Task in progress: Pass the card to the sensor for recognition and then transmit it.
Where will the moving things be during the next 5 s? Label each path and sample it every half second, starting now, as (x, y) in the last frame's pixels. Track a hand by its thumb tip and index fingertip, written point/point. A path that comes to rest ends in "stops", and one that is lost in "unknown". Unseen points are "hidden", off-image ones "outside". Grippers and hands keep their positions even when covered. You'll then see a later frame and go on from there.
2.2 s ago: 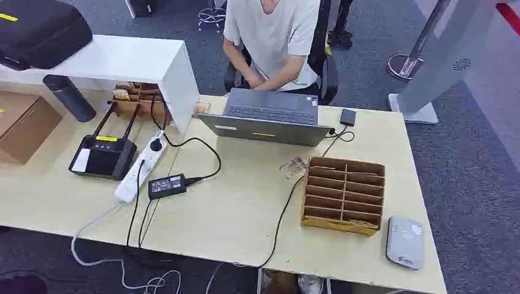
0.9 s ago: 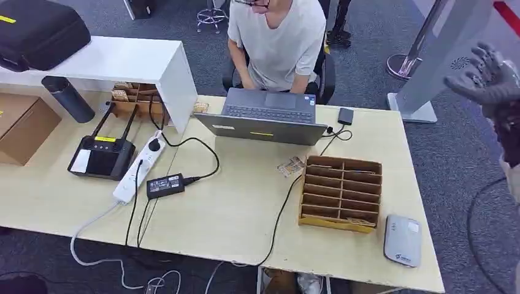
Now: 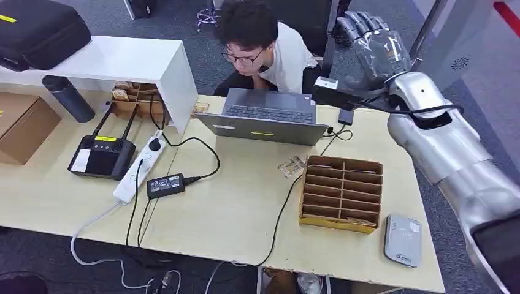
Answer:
yellow printed card: hidden (258, 57) hidden hidden hidden (319, 65) (319, 65) (323, 64) (382, 79) (427, 107) (435, 134)
robot hand: (348, 80)/(337, 21) (336, 75)/(323, 29) (330, 75)/(319, 41) (324, 76)/(315, 52) (319, 75)/(313, 60) (316, 71)/(314, 58) (316, 71)/(314, 58) (321, 70)/(318, 57) (381, 84)/(381, 72) (426, 113)/(427, 101) (434, 139)/(434, 127)
human hand on the left: (266, 89)/(262, 96) (256, 90)/(253, 97) (256, 90)/(253, 97) (255, 91)/(253, 97) (255, 91)/(253, 97) (255, 91)/(253, 97) (260, 88)/(262, 94) (267, 89)/(269, 95) stops
human hand on the right: outside (260, 56)/(263, 62) (283, 55)/(283, 62) (305, 54)/(303, 62) (313, 54)/(309, 62) (279, 55)/(276, 61) (284, 89)/(279, 95) stops

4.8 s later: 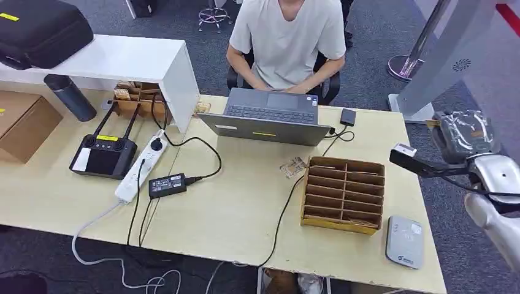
yellow printed card: (436, 124) (433, 149) (425, 170) (417, 191) (411, 208) (412, 213) (409, 219) (408, 224) (405, 221) (407, 180) (423, 116)
robot hand: (435, 130)/(435, 118) (432, 153)/(432, 141) (424, 175)/(423, 162) (416, 196)/(414, 183) (410, 213)/(407, 201) (412, 217)/(408, 206) (409, 225)/(405, 213) (408, 230)/(403, 217) (406, 227)/(401, 215) (406, 185)/(403, 174) (422, 121)/(422, 108)

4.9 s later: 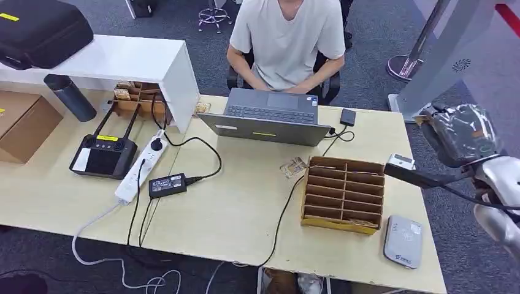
yellow printed card: (425, 119) (415, 102) (365, 92) (324, 96) (317, 99) (268, 87) (211, 105) (206, 107) (201, 109) stops
robot hand: (424, 125)/(423, 112) (415, 106)/(417, 93) (366, 98)/(366, 86) (324, 104)/(321, 91) (319, 115)/(309, 89) (321, 120)/(305, 77) (323, 118)/(310, 71) (336, 133)/(330, 86) (348, 149)/(351, 102) (364, 188)/(373, 141) (368, 224)/(375, 175)
human hand on the left: (270, 89)/(272, 94) (268, 88)/(269, 94) (263, 88)/(263, 94) (260, 88)/(260, 94) (260, 88)/(260, 94) (260, 88)/(260, 94) (260, 88)/(260, 94) (260, 88)/(260, 94) (260, 88)/(260, 94) (270, 87)/(269, 93) (280, 85)/(279, 92)
human hand on the right: (284, 89)/(279, 94) (314, 72)/(313, 79) (331, 82)/(323, 88) (326, 90)/(321, 98) (318, 92)/(314, 102) (276, 80)/(271, 89) (213, 92)/(205, 99) (206, 96)/(199, 105) (199, 100)/(193, 111) (245, 92)/(242, 100) (279, 85)/(279, 91)

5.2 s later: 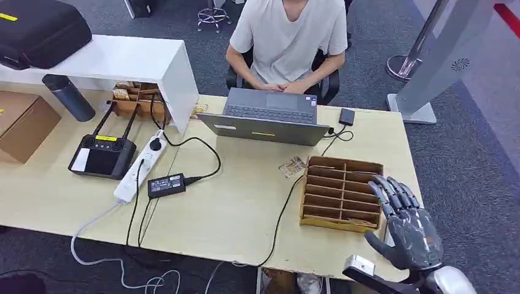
robot hand: (366, 234)/(370, 183) (363, 236)/(365, 186) (356, 240)/(357, 189) (351, 245)/(353, 195) (349, 251)/(353, 201) (347, 256)/(353, 207) (347, 252)/(352, 210) (348, 241)/(350, 210) (349, 231)/(348, 211) (349, 223)/(347, 214) (349, 223)/(346, 214)
human hand on the right: (280, 85)/(281, 92) (284, 88)/(281, 93) (275, 81)/(271, 89) (274, 77)/(266, 86) (274, 77)/(265, 86) (274, 76)/(265, 85) (279, 78)/(271, 86) (287, 82)/(282, 89) (288, 83)/(284, 90) (279, 80)/(275, 87) (279, 82)/(273, 88)

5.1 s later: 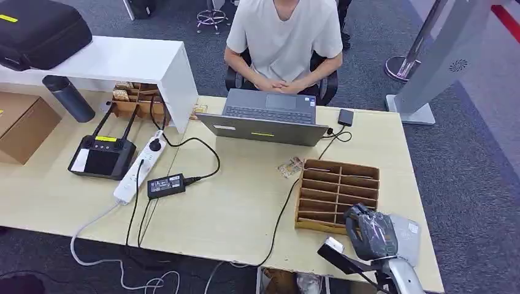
robot hand: (349, 223)/(346, 214) (349, 223)/(346, 214) (349, 223)/(346, 214) (349, 223)/(346, 214) (347, 213)/(345, 204) (341, 143)/(339, 133) (335, 74)/(331, 65) (330, 76)/(327, 62) (323, 90)/(325, 55) (328, 116)/(328, 66) (342, 153)/(332, 103)

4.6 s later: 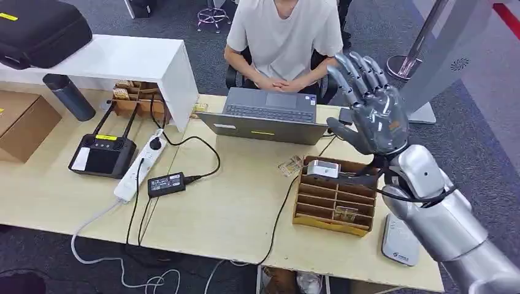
robot hand: (329, 121)/(329, 68) (345, 161)/(333, 112) (350, 166)/(331, 119) (349, 161)/(325, 115) (352, 162)/(327, 113) (357, 172)/(335, 121) (355, 185)/(336, 135) (351, 192)/(334, 142) (341, 192)/(331, 142) (337, 192)/(330, 142) (350, 194)/(345, 144)

